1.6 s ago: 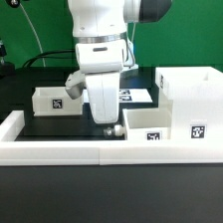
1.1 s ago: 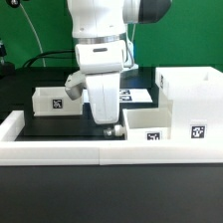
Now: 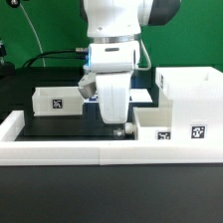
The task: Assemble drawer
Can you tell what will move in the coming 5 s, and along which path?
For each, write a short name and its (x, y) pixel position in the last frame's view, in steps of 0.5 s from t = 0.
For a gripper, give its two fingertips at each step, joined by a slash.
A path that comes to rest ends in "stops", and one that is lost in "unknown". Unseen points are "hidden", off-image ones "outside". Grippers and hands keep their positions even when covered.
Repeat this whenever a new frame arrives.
white drawer with knob: (158, 128) (168, 128) (178, 128) (183, 128) stops
gripper: (121, 136)/(123, 122) (123, 136)/(124, 122) (139, 137)/(136, 123) (144, 136)/(141, 122) (112, 124)/(115, 112) (80, 102)/(88, 94) (67, 98)/(80, 91) (56, 97)/(79, 92) (43, 90)/(75, 88) (48, 92)/(79, 90) (56, 87)/(87, 84)

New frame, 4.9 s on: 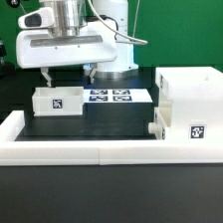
white drawer with knob: (58, 101) (58, 101) (58, 101) (58, 101) (58, 101) (58, 101) (59, 102) (63, 95) (76, 84) (89, 82) (92, 88)
gripper: (55, 87)/(86, 84) (56, 87)/(87, 84) (59, 93)/(89, 91) (66, 104)/(94, 101) (69, 104)/(91, 102) (78, 103)/(81, 103) (79, 103)/(81, 103) (79, 93)/(81, 93) (97, 82)/(99, 82) (111, 84)/(113, 84) (110, 86)/(112, 86)

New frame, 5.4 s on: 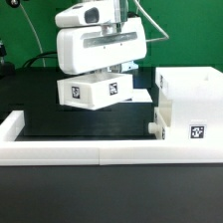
white drawer with knob: (95, 91) (106, 93) (117, 95) (122, 98) (123, 99) (124, 101) (128, 102) (131, 105) (134, 107) (141, 106) (141, 107)
gripper: (110, 90)/(111, 89) (114, 93)/(114, 92) (113, 94)/(113, 93) (116, 96)/(116, 95) (116, 97)/(116, 96) (116, 97)/(116, 96) (119, 98)/(119, 98) (122, 103)/(122, 102) (123, 103)/(123, 102) (129, 101)/(129, 101) (129, 103)/(129, 102)

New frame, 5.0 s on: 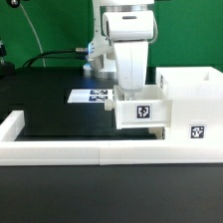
white drawer with knob: (141, 107) (141, 106) (142, 106) (143, 107) (144, 107) (147, 107) (148, 107) (148, 107) (148, 107) (148, 107) (152, 106)
gripper: (129, 103)/(129, 102) (131, 103)/(131, 102) (133, 103)/(133, 102) (131, 103)/(131, 102) (130, 104)/(130, 103) (134, 103)/(134, 103) (135, 103)/(135, 102) (135, 93)/(132, 86) (111, 85)/(107, 77) (92, 99)/(90, 90) (99, 111)/(96, 100)

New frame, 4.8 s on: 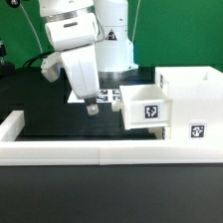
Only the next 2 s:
white drawer with knob: (148, 107) (157, 106) (169, 105) (184, 104) (185, 104)
gripper: (91, 111)/(89, 99) (109, 110)/(106, 98) (128, 110)/(125, 97) (145, 111)/(142, 97) (143, 111)/(140, 98)

